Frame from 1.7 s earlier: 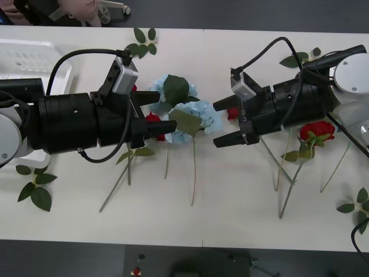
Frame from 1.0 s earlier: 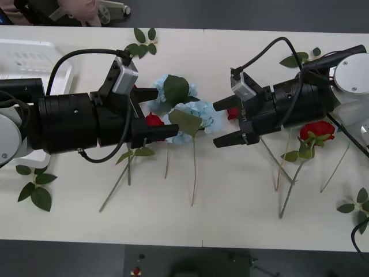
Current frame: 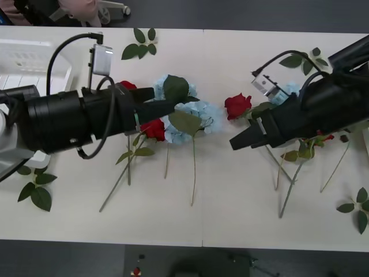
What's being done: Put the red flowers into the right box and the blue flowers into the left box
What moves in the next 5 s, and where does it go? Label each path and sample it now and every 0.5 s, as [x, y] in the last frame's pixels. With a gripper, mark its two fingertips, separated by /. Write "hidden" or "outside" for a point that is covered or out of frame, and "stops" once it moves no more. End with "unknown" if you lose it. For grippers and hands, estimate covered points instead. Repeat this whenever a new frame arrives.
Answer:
red rose: [127, 125] [127, 125] [128, 125] [128, 125] [128, 126] [121, 115] [155, 48] [214, 47] [235, 50] stops
red rose: [136, 154] [136, 154] [136, 154] [136, 154] [136, 154] [131, 148] [128, 145] stops
blue hydrangea: [353, 136] [353, 136] [353, 136] [353, 136] [353, 136] [353, 136] [343, 122] [344, 87] [347, 69] [356, 83] [357, 104]
left gripper: [175, 106]/[154, 93] [150, 110]/[135, 101] [132, 115]/[122, 108] [143, 121]/[132, 111] [141, 122]/[135, 116] [127, 109]/[123, 105] [159, 23]/[155, 20] [220, 20]/[216, 17] [241, 23]/[237, 20] stops
right gripper: [231, 145]/[249, 124] [269, 137]/[284, 123] [303, 131]/[315, 123] [321, 135]/[333, 128] [320, 139]/[334, 131] [322, 151]/[334, 141] [323, 143]/[329, 138] [335, 114]/[340, 110] [336, 99]/[341, 96] [352, 109]/[356, 106] [356, 118]/[361, 115]

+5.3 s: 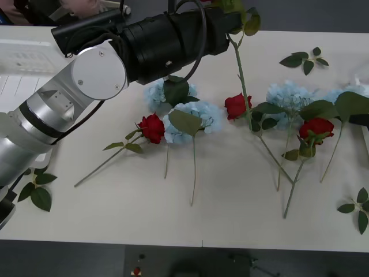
red rose: [236, 48] [235, 48] [235, 48] [235, 48] [235, 48] [235, 47] [234, 46] [255, 45] hidden hidden hidden
left gripper: [242, 21]/[237, 18] [241, 20]/[236, 17] [241, 20]/[236, 17] [241, 20]/[236, 17] [241, 20]/[236, 17] [241, 20]/[236, 17] [248, 18]/[232, 14] [258, 17]/[226, 10] [200, 76]/[177, 67] [141, 134]/[127, 124] [136, 150]/[124, 137]
right gripper: [346, 119]/[352, 116] [327, 93]/[343, 91] [293, 97]/[305, 84] [239, 104]/[258, 88] [216, 116]/[238, 96] [214, 99]/[225, 89] [218, 96]/[221, 92] [247, 102]/[250, 99] outside outside outside

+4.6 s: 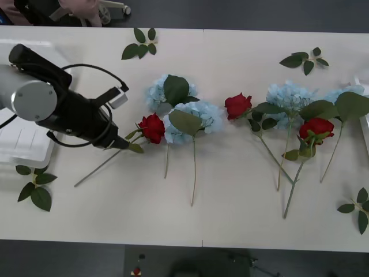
red rose: [128, 144] [128, 144] [128, 144] [130, 128] [150, 83] [217, 29] [225, 23] stops
left gripper: [129, 145]/[118, 136] [137, 151]/[126, 137] [141, 153]/[132, 140] [140, 132]/[135, 126] [155, 78]/[151, 74] [222, 6]/[218, 3] [230, 0]/[225, 0] [235, 0]/[231, 0] stops
right gripper: outside outside outside outside [332, 141]/[344, 133] [326, 138]/[337, 131] [337, 139]/[343, 133] [331, 128]/[343, 123] [313, 107]/[332, 103] [260, 88]/[289, 81] [233, 78]/[253, 73]

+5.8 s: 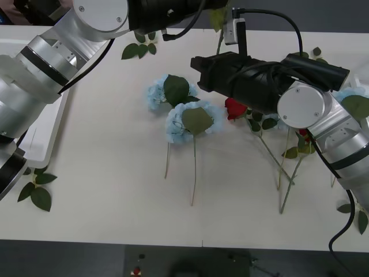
red rose: [222, 23] [224, 22] [287, 25] hidden hidden hidden hidden hidden hidden hidden hidden
blue hydrangea: [171, 112] [171, 112] [171, 112] [171, 112] [171, 112] [173, 110] [177, 108] [124, 97] [57, 83] [2, 80] [9, 107]
blue hydrangea: [349, 122] [349, 122] [349, 122] [349, 122] [349, 122] [349, 122] [349, 122] [349, 122] [349, 122] [348, 122] [339, 114]
left gripper: [235, 0]/[231, 0] [246, 0]/[224, 0] [246, 0]/[220, 0] [171, 69]/[155, 64] [163, 116]/[150, 106] [171, 121]/[161, 113] [177, 118]/[172, 112] outside outside outside [42, 101]/[30, 92]
right gripper: [191, 63]/[194, 59] [195, 63]/[198, 60] [257, 76]/[260, 72] outside outside outside outside outside outside [327, 141]/[336, 119] [329, 136]/[333, 130]

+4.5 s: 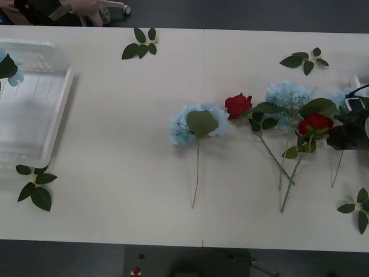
blue hydrangea: [2, 80] [9, 107] stops
blue hydrangea: [348, 122] [339, 114] [336, 85] [299, 57] [249, 32] [201, 21] [183, 23] [166, 25] [131, 41] [84, 67] [38, 92]
left gripper: outside [42, 101]/[30, 92] [128, 83]/[108, 68] [160, 96]/[141, 83] [203, 103]/[183, 89] [231, 99]/[210, 86] [208, 96]/[194, 87] [184, 92]/[178, 87] [149, 93]/[143, 89] [107, 96]/[96, 91] [65, 99]/[49, 93]
right gripper: [327, 141]/[336, 119] [329, 136]/[333, 130] [329, 110]/[332, 103] [286, 85]/[289, 80] [235, 62]/[239, 58] [195, 52]/[201, 47] [191, 56]/[204, 48] [187, 60]/[206, 50] [208, 76]/[228, 65] [247, 101]/[264, 90] [286, 127]/[301, 115]

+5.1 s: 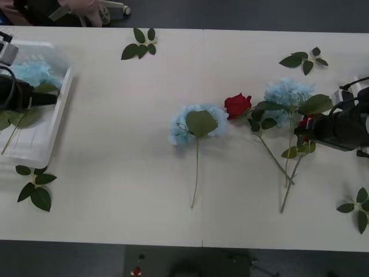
red rose: [304, 152] [298, 154] [302, 149] hidden hidden hidden [366, 113] [366, 117] hidden hidden hidden
blue hydrangea: [198, 140] [198, 140] [198, 140] [202, 138] [208, 135] [99, 100] hidden [9, 133] [10, 134] hidden hidden
blue hydrangea: [290, 118] [290, 118] [290, 117] [291, 115] [294, 113] stops
left gripper: [57, 100]/[39, 93] [118, 100]/[100, 93] [188, 144]/[173, 134] [217, 158]/[205, 149] [218, 152]/[211, 146] [97, 119]/[92, 115] outside outside [100, 91]/[78, 73] [148, 91]/[127, 67] [197, 91]/[177, 62]
right gripper: [294, 132]/[308, 120] [291, 148]/[296, 142] [295, 141]/[299, 136] outside outside outside outside [320, 92]/[333, 85] [302, 109]/[313, 100] [295, 123]/[301, 111] [292, 132]/[293, 118]

